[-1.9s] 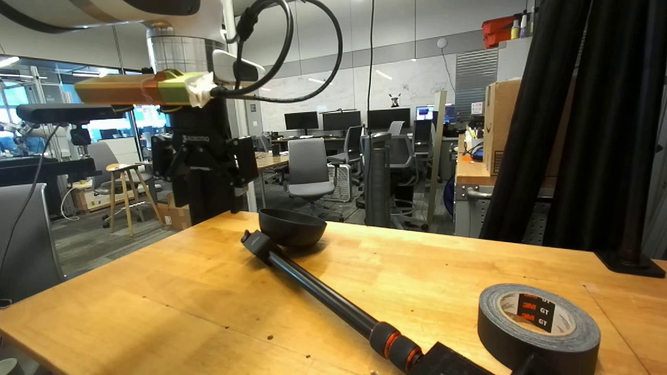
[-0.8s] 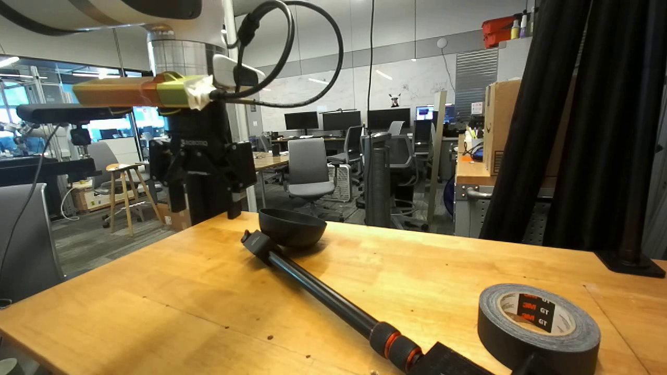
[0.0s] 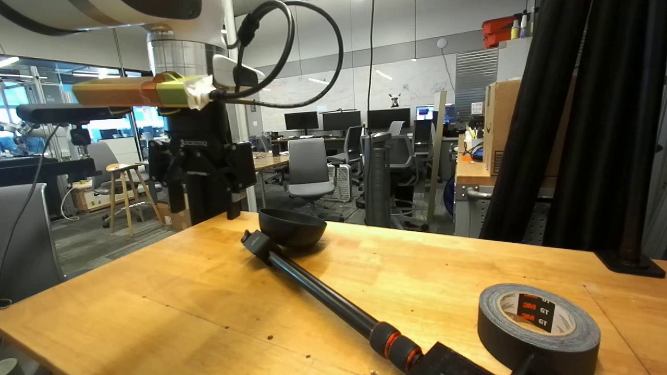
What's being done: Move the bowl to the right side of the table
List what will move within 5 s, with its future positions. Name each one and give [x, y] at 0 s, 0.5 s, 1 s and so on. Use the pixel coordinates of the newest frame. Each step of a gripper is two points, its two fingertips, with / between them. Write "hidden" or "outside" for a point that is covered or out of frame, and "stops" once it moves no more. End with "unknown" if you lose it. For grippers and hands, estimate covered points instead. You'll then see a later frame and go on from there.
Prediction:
gripper: [233, 216]/[182, 211] [233, 216]/[182, 211] [233, 218]/[181, 212] [243, 221]/[191, 216] [277, 195]/[228, 196] [300, 171]/[257, 174] [310, 173]/[269, 177] [304, 192]/[266, 197] [304, 204]/[267, 209] [302, 220]/[264, 224] [292, 227]/[255, 230]

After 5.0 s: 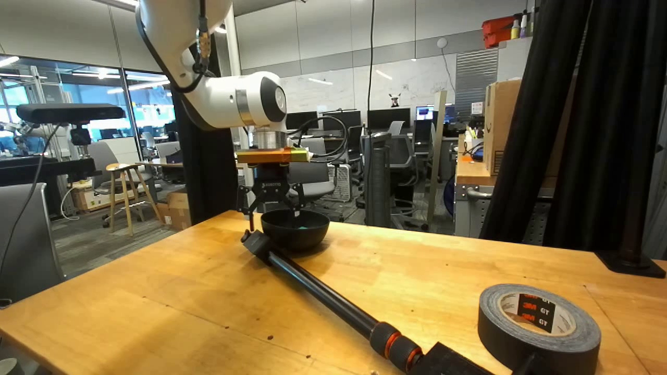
black bowl: [295, 230] [301, 226] [308, 233] [335, 242] [369, 251] [403, 260] [424, 268] stops
green block: [302, 230] [308, 229] hidden hidden hidden [410, 263] [429, 270] stops
gripper: [292, 227]/[255, 230] [277, 233]/[259, 234] [274, 229]/[273, 230] [293, 233]/[291, 234] [330, 244]/[328, 244] [356, 252]/[354, 252] [376, 261]/[374, 261] [377, 266]/[370, 266] stops

